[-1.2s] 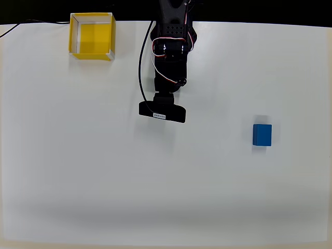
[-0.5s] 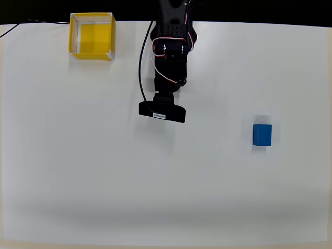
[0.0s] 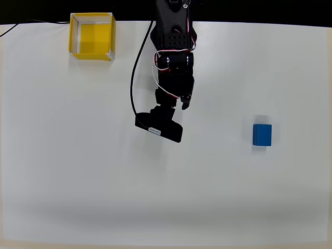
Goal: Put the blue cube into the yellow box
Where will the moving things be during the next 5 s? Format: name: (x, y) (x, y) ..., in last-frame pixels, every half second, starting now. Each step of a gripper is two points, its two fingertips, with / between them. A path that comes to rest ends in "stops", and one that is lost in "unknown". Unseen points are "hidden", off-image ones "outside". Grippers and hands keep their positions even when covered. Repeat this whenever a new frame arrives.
blue cube: (262, 135) (262, 135) hidden hidden (262, 135) (263, 135) hidden hidden (191, 187) (97, 151) (35, 79)
gripper: (174, 108)/(180, 109) (205, 135)/(234, 143) (235, 144)/(268, 153) (251, 139)/(282, 145) (255, 134)/(284, 139) (253, 133)/(277, 137) (254, 135)/(266, 136) (251, 138)/(263, 139) (211, 177)/(226, 181) (83, 165)/(94, 176) (21, 64)/(23, 79)

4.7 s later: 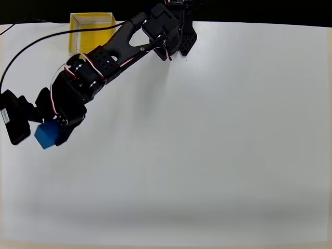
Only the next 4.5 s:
blue cube: (49, 133) (26, 43) (59, 27) (71, 32) (83, 36) (90, 40) (93, 43) stops
gripper: (46, 130)/(54, 143) (28, 35)/(27, 50) (61, 23)/(56, 36) (71, 27)/(66, 39) (89, 30)/(84, 43) (94, 31)/(90, 43) (97, 30)/(91, 50) (95, 24)/(95, 25) (110, 84)/(110, 84) (164, 103)/(164, 103)

